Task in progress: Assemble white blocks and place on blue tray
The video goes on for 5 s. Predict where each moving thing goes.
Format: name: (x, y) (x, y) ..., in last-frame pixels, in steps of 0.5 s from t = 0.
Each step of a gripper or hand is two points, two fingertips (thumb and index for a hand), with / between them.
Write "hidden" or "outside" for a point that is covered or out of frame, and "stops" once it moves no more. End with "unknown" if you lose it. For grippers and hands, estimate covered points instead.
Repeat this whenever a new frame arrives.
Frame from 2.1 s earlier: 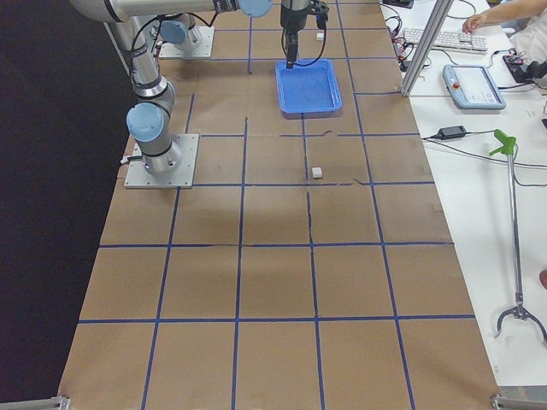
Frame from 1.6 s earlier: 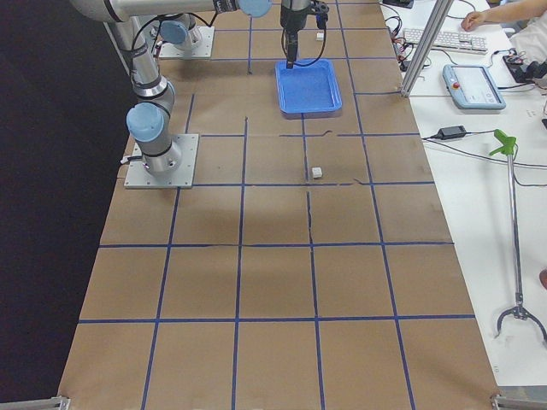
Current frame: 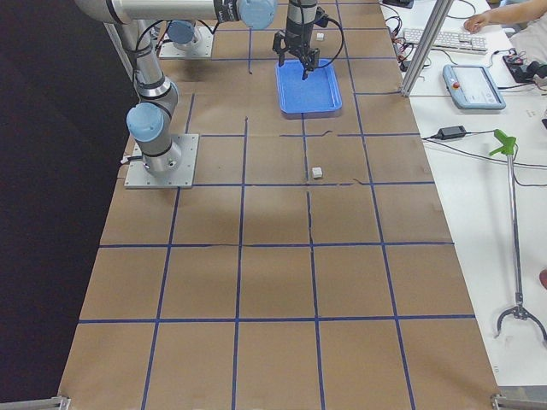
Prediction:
small white block: (320, 36) hidden hidden hidden (323, 51) (318, 58) (309, 70) (303, 79) stops
robot's left gripper: outside/(306, 0) (319, 16)/(320, 27) (320, 32)/(319, 41) (319, 36)/(319, 42) (322, 40)/(321, 44) (320, 58)/(314, 62) (310, 73)/(303, 74) (305, 81)/(298, 81) (308, 82)/(294, 82) (313, 52)/(293, 53) outside/(276, 2)
robot's right gripper: (282, 67)/(304, 79) (287, 96)/(315, 101) (302, 125)/(328, 122) (311, 151)/(336, 148) (311, 166)/(334, 163) (308, 172)/(330, 169) (307, 171)/(327, 169) (311, 171)/(324, 169) (317, 170)/(325, 169) (319, 154)/(328, 154) (312, 126)/(321, 126)

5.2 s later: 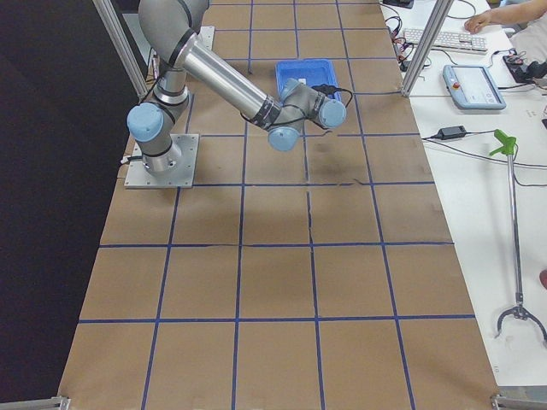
human hand: (472, 32)/(466, 31) (472, 29)/(466, 27) (473, 25)/(467, 23) (473, 25)/(467, 25) (472, 25)/(466, 26) (471, 24)/(465, 23) (469, 22)/(464, 20) stops
robot's right gripper: (311, 116)/(320, 116) (310, 93)/(318, 93) (304, 80)/(312, 81) (303, 86)/(310, 86) (301, 85)/(308, 86) stops

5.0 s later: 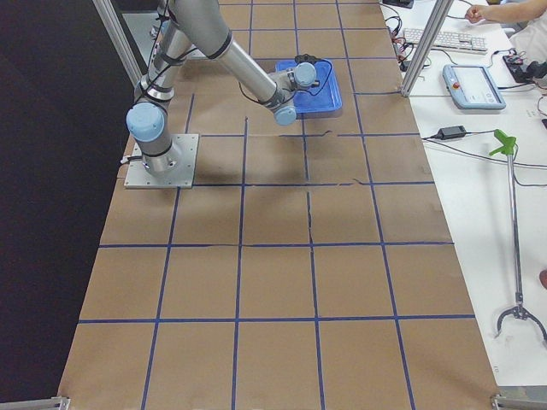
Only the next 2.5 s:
robot's right gripper: (298, 84)/(306, 85) (298, 84)/(310, 85) (300, 86)/(319, 92) (300, 88)/(317, 100) (297, 80)/(308, 97) (295, 58)/(298, 76)

